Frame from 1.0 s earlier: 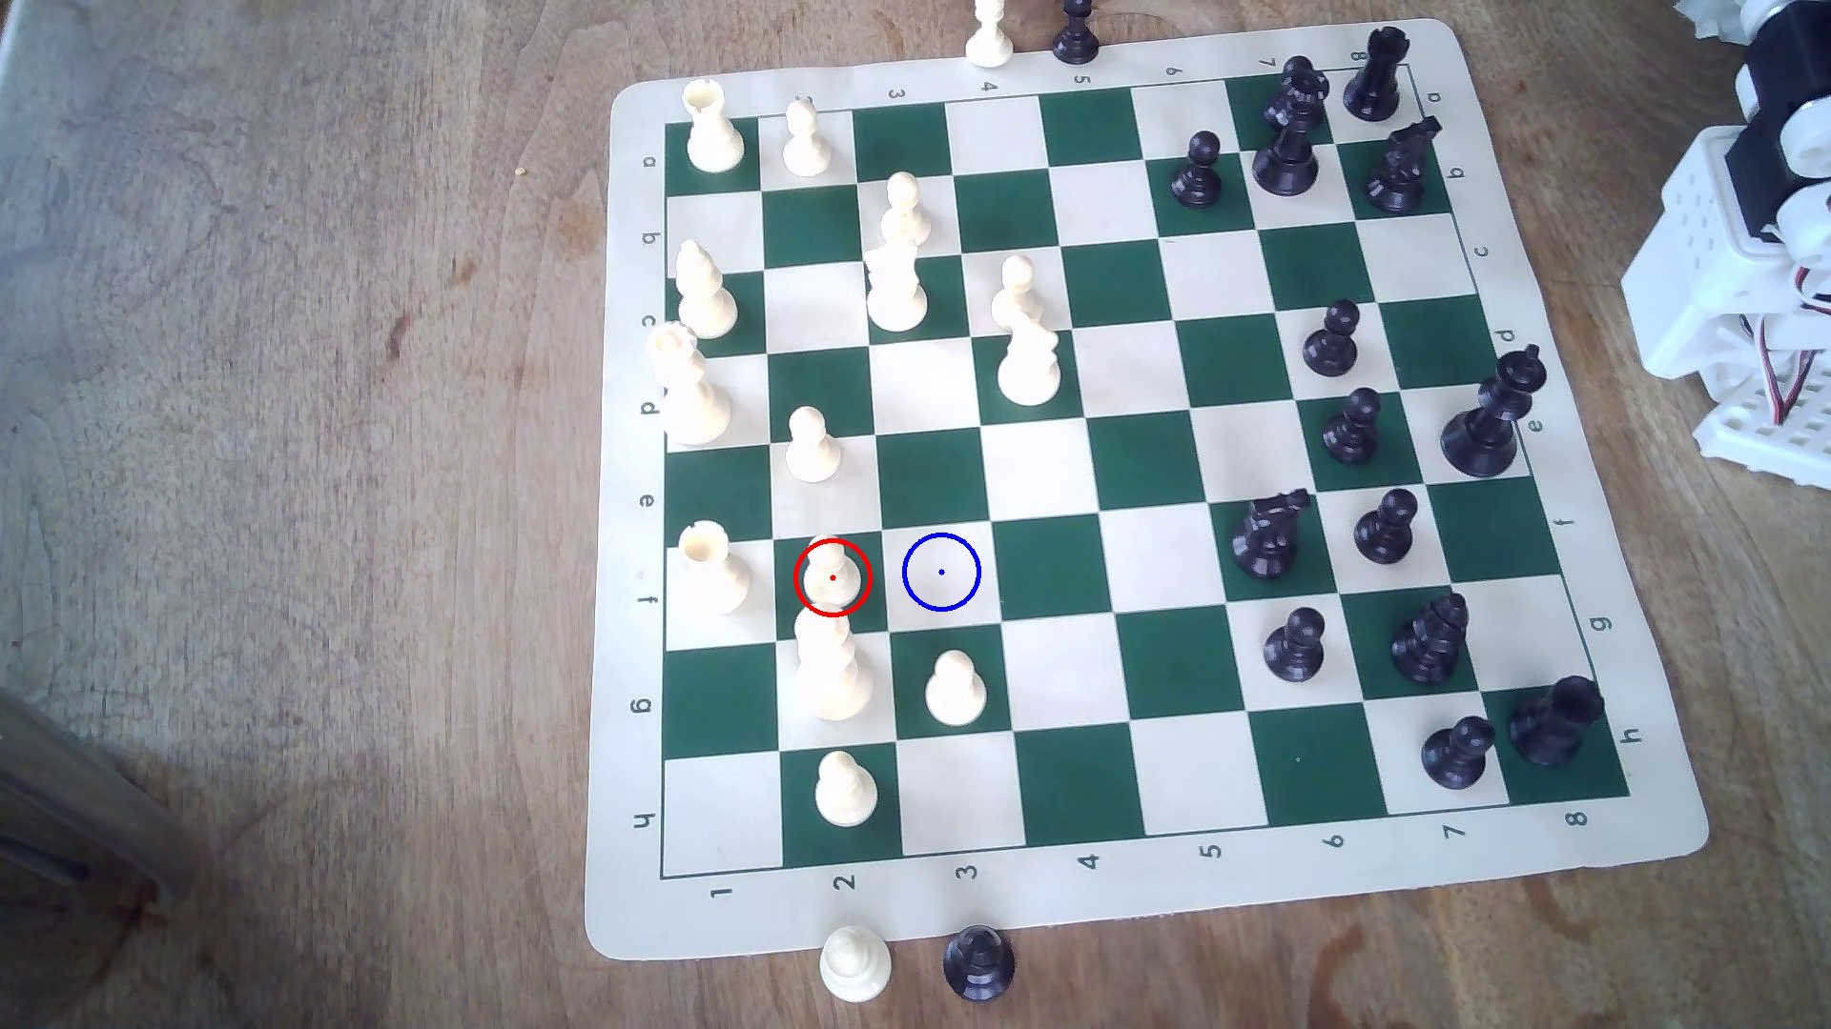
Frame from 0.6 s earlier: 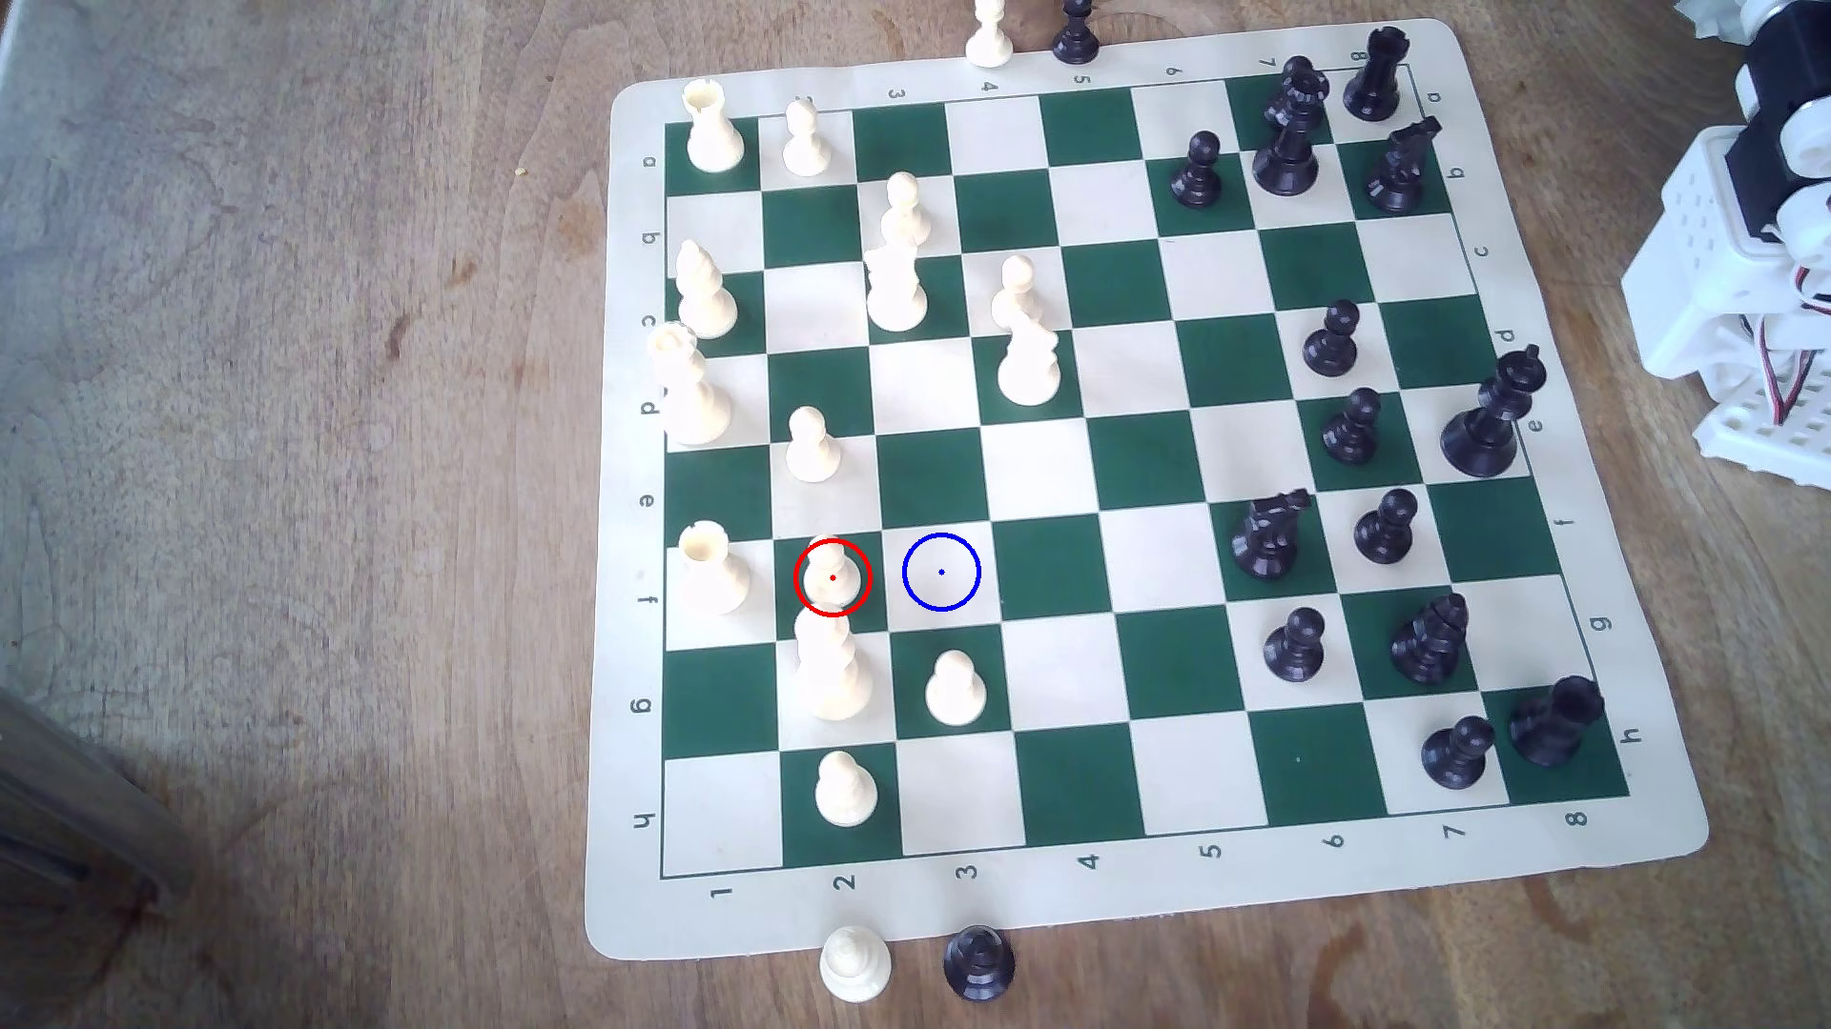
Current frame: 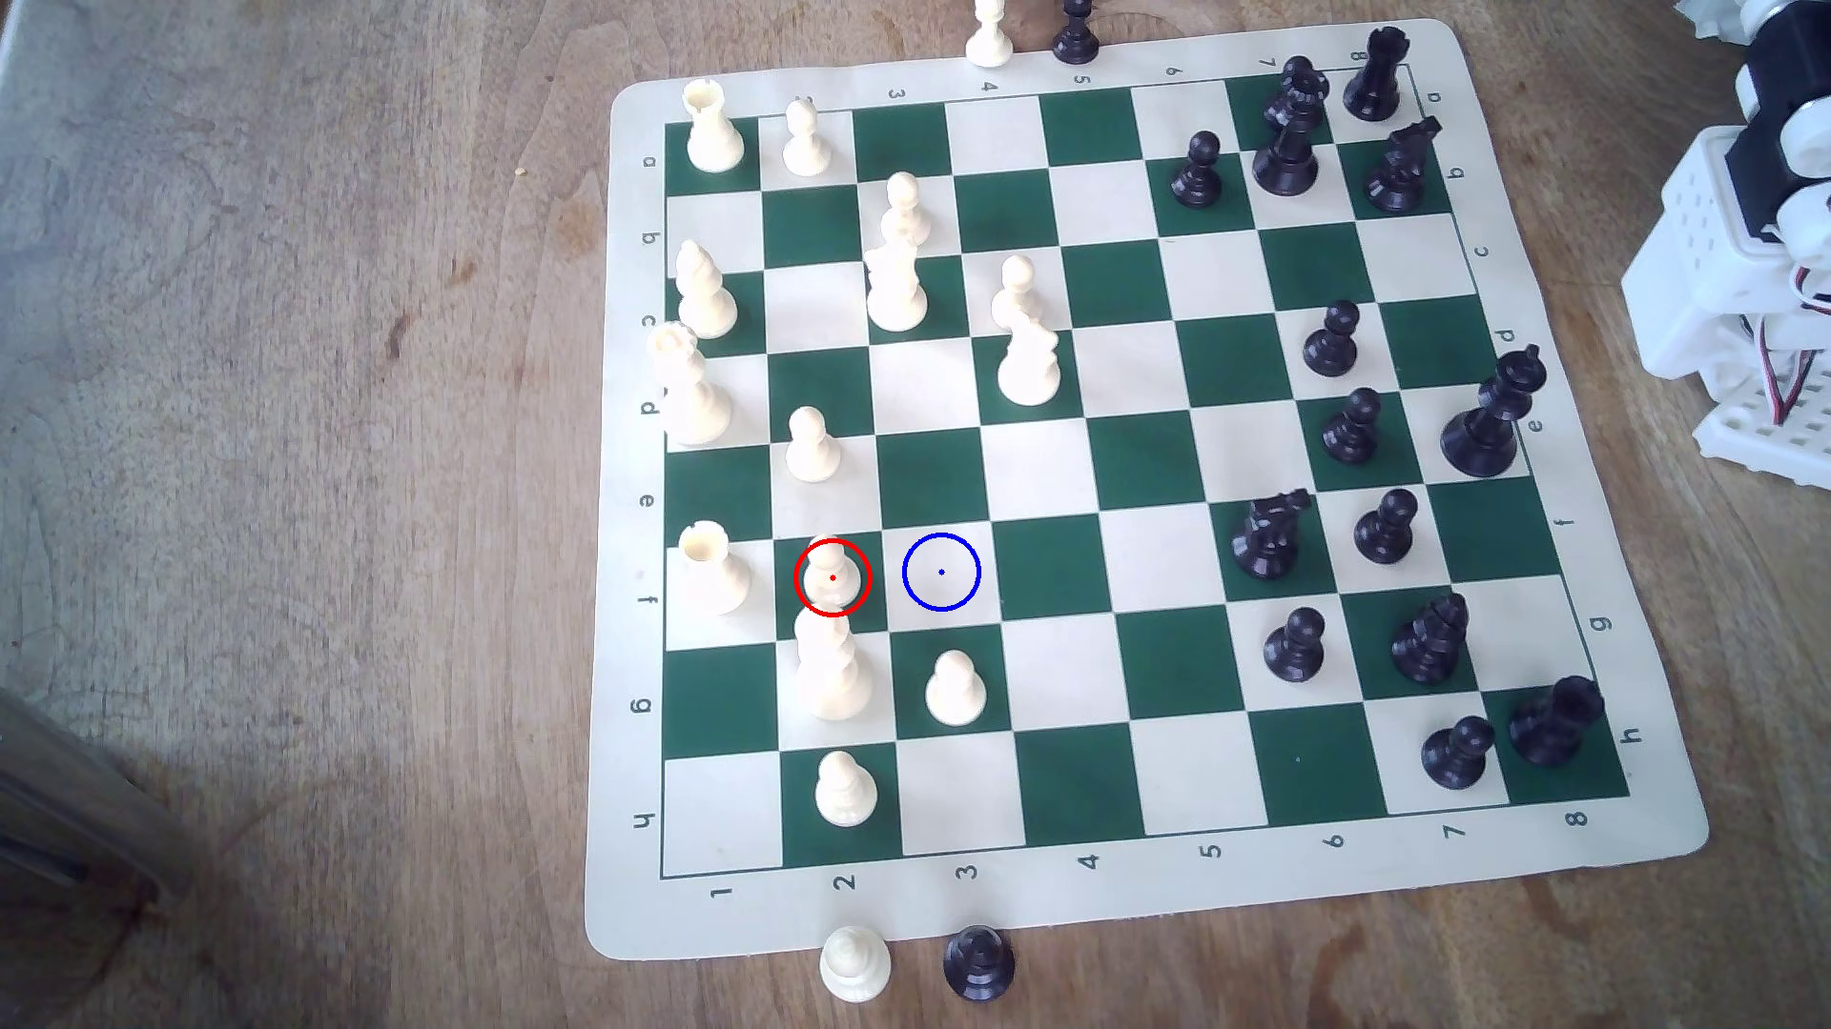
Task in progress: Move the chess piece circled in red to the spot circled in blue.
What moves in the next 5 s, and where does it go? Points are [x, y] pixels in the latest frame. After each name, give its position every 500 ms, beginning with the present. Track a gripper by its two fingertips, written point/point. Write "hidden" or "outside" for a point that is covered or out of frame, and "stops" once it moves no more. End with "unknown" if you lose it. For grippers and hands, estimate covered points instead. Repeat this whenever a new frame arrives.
white pawn: [830, 574] [830, 574] [830, 574] [830, 574] [830, 574] [830, 574] [830, 574] [831, 551] [833, 521] [835, 492] [882, 510]
gripper: outside outside [1140, 374]/[1159, 417] [890, 459]/[896, 488] [849, 533]/[857, 593] [823, 526]/[828, 567] [816, 560]/[823, 606] [815, 551]/[817, 567] [808, 548]/[810, 564] [806, 497]/[809, 513] [930, 519]/[935, 535]

